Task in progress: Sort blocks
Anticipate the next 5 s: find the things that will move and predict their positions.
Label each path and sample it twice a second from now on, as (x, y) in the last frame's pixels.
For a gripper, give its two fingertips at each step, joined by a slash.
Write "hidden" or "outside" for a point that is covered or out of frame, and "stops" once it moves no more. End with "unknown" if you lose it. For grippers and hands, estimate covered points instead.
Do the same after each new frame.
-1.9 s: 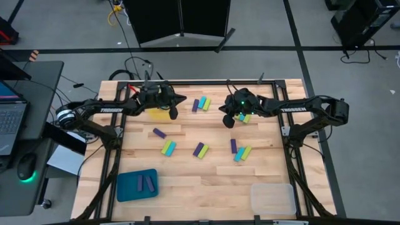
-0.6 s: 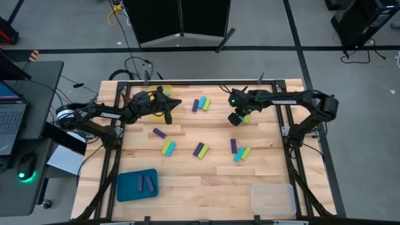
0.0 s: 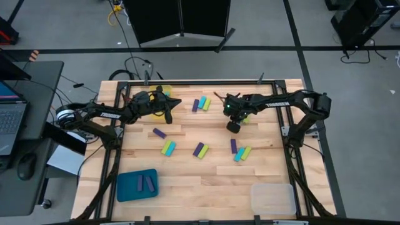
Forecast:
robot's right gripper: (232, 120)/(232, 119) (221, 117)/(223, 114) (226, 111)/(232, 108) (230, 113)/(236, 111) (232, 115)/(238, 113) (231, 115)/(235, 114) (228, 122)/(231, 119) (256, 164)/(261, 163) (261, 198)/(266, 198) (260, 197)/(265, 197) (259, 196)/(266, 195)

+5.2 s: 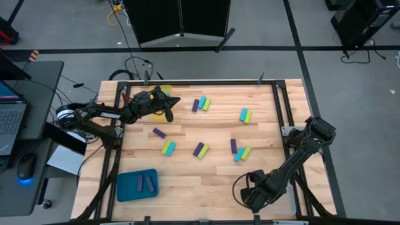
purple block: (234, 146) (234, 146) hidden (234, 146) (234, 146) (234, 146) (234, 144) (220, 134) (201, 125) (198, 126) (195, 127)
robot's left gripper: (180, 98)/(180, 99) (180, 98)/(180, 99) (180, 99)/(181, 100) (181, 102)/(182, 103) (182, 101)/(183, 101) (182, 101)/(182, 101) (182, 101)/(182, 102) (184, 103)/(184, 103) (190, 115)/(190, 116) (194, 120)/(194, 128) (199, 124)/(197, 135)
robot's right gripper: (258, 197)/(266, 195) (258, 171)/(259, 171) (233, 152)/(238, 150) (229, 142)/(236, 140) (230, 140)/(237, 138) (230, 142)/(236, 140) (230, 141)/(234, 139) (211, 132)/(213, 129) (196, 129)/(196, 125) stops

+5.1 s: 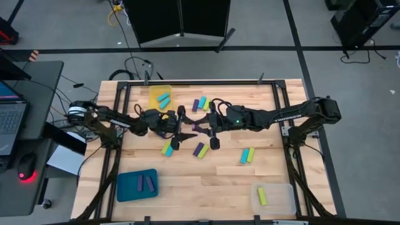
purple block: (194, 127) (194, 128) (194, 128) hidden hidden hidden hidden hidden hidden (131, 179) (131, 179)
robot's left gripper: (199, 124)/(198, 135) (200, 126)/(199, 134) (199, 127)/(198, 132) (178, 143)/(177, 148) (146, 163)/(144, 167) (145, 176)/(143, 181) (133, 178)/(132, 182) (135, 172)/(134, 179) (151, 161)/(151, 162) (173, 152)/(173, 152) (182, 140)/(182, 140)
robot's right gripper: (193, 129)/(193, 124) (192, 129)/(192, 124) (195, 125)/(196, 117) (211, 113)/(213, 108) (208, 115)/(208, 115) (208, 115)/(208, 115) (209, 113)/(209, 113) (209, 114)/(209, 113) (211, 117)/(211, 116) (205, 122)/(205, 121) (201, 125)/(201, 125)

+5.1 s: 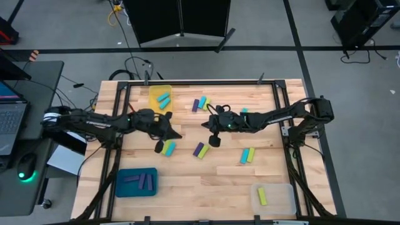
robot's left gripper: (182, 137)/(182, 138) (181, 131)/(181, 131) (180, 131)/(180, 131) (174, 144)/(174, 144) (173, 149)/(173, 149) (174, 143)/(174, 143) (182, 132)/(182, 132) (172, 145)/(172, 145) (173, 148)/(173, 148) (179, 135)/(179, 135) (180, 133)/(181, 135)
robot's right gripper: (202, 125)/(202, 124) (209, 126)/(209, 125) (212, 124)/(213, 123) (213, 126)/(213, 126) stops

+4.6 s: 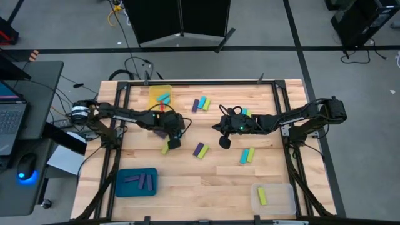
robot's left gripper: (180, 133)/(180, 133) (178, 133)/(181, 136) (176, 133)/(181, 139) (176, 135)/(181, 140) (185, 131)/(186, 135) (172, 105)/(174, 108) (162, 100)/(165, 103) (164, 102)/(166, 104) (163, 98)/(168, 103) (174, 100)/(178, 105) (176, 108)/(179, 113)
robot's right gripper: (212, 127)/(212, 127) (212, 128)/(213, 127) (212, 128)/(212, 127) (212, 128)/(212, 128) (218, 129)/(218, 128) (220, 130)/(220, 130) (220, 127)/(220, 126) (220, 123)/(220, 122) (220, 122)/(220, 121) (215, 114)/(217, 111) (209, 104)/(209, 102)

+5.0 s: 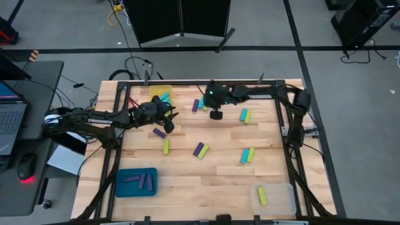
lime green block: (207, 104) (207, 104) (207, 104) hidden (213, 111) hidden hidden hidden hidden hidden hidden
robot's right gripper: (209, 104)/(209, 102) (209, 100)/(209, 99) (208, 101)/(208, 101) (216, 105)/(216, 105) (215, 104)/(216, 103) (215, 114)/(214, 108) (215, 114)/(213, 109) (216, 117)/(214, 112) (215, 117)/(214, 113) (220, 126)/(221, 122) (244, 153)/(248, 150)

